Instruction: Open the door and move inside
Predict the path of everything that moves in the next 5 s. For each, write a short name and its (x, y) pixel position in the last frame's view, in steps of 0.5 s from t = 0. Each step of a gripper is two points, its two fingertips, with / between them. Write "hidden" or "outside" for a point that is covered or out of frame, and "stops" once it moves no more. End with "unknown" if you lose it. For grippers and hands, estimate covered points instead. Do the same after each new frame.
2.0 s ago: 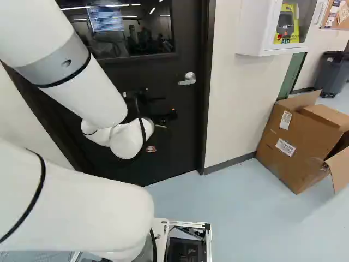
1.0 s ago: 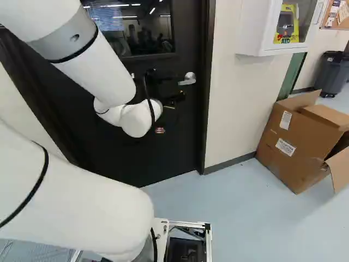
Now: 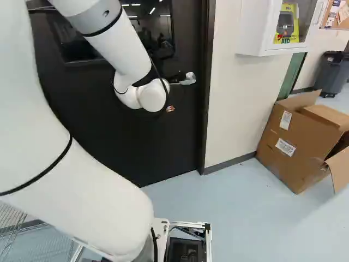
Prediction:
black two-finger gripper: (173, 74)/(185, 74) (178, 69)/(187, 68) (179, 68)/(186, 68) (180, 74)/(186, 74) (180, 79)/(186, 79) (181, 84)/(186, 84) (181, 89)/(186, 89) (182, 93)/(187, 93) (182, 94)/(188, 94) (183, 90)/(189, 90) (183, 82)/(188, 82)

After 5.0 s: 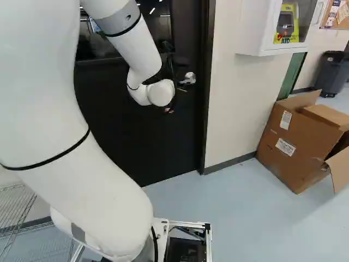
black door with window and silver handle: (121, 82) (121, 82) (121, 82) (121, 82) (121, 82) (120, 81) (119, 81) (118, 80) (116, 80) stops
black two-finger gripper: (183, 82)/(188, 82) (184, 77)/(190, 77) (184, 77)/(190, 77) (185, 80)/(190, 80) (185, 85)/(191, 85) (185, 89)/(190, 89) (185, 90)/(191, 90) (185, 90)/(190, 90) (183, 88)/(188, 88) (180, 87)/(185, 87) (177, 88)/(182, 88)

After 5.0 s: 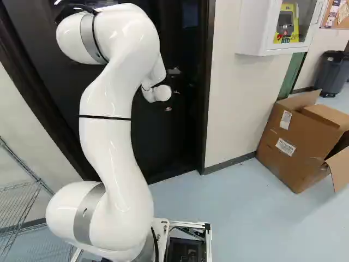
black door with window and silver handle: (114, 79) (114, 79) (112, 78) (110, 78) (107, 77) stops
black two-finger gripper: (177, 88)/(182, 88) (172, 87)/(177, 87) (167, 86)/(172, 86) (163, 86)/(168, 86) (160, 86)/(165, 86) (159, 86)/(164, 86) (158, 87)/(163, 87) (157, 88)/(163, 88) (157, 90)/(162, 90) (158, 94)/(164, 94) (162, 99)/(168, 99)

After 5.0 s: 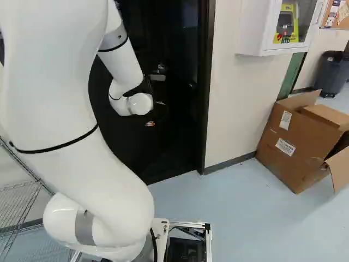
black door with window and silver handle: (106, 76) (106, 76) (106, 76) (107, 77) (116, 80) (115, 85) (113, 90) (112, 92) (111, 92) (105, 91) (101, 90)
black two-finger gripper: (162, 99)/(168, 99) (165, 103)/(171, 103) (165, 103)/(171, 103) (165, 103)/(171, 103) (165, 103)/(171, 103) (165, 103)/(171, 103) (165, 103)/(171, 103) (165, 103)/(171, 103) (163, 101)/(169, 101) (156, 99)/(162, 99) (150, 97)/(156, 97)

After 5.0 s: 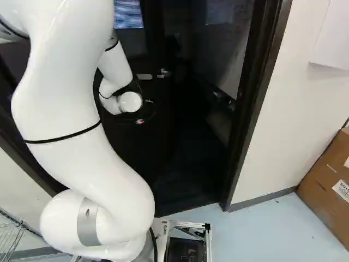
black door with window and silver handle: (101, 90) (95, 90) (89, 90) (83, 90) (78, 90) (74, 91) (69, 92) (65, 93) (63, 94) stops
black two-finger gripper: (149, 97)/(155, 97) (143, 96)/(149, 96) (138, 95)/(143, 95) (132, 95)/(138, 95) (127, 94)/(132, 94) (123, 93)/(128, 93) (118, 94)/(124, 94) (115, 94)/(121, 94) (114, 94)/(120, 94) (116, 94)/(122, 94) (122, 93)/(127, 93)

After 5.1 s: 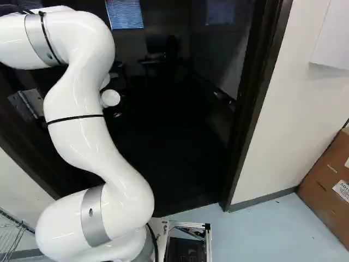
black two-finger gripper: (123, 93)/(128, 93) (128, 93)/(134, 93) (135, 93)/(140, 93) (140, 93)/(146, 93) (145, 94)/(151, 94) (146, 94)/(152, 94) (146, 97)/(156, 97) (147, 101)/(161, 101) (148, 108)/(167, 109) (150, 116)/(172, 117) (150, 120)/(174, 122)

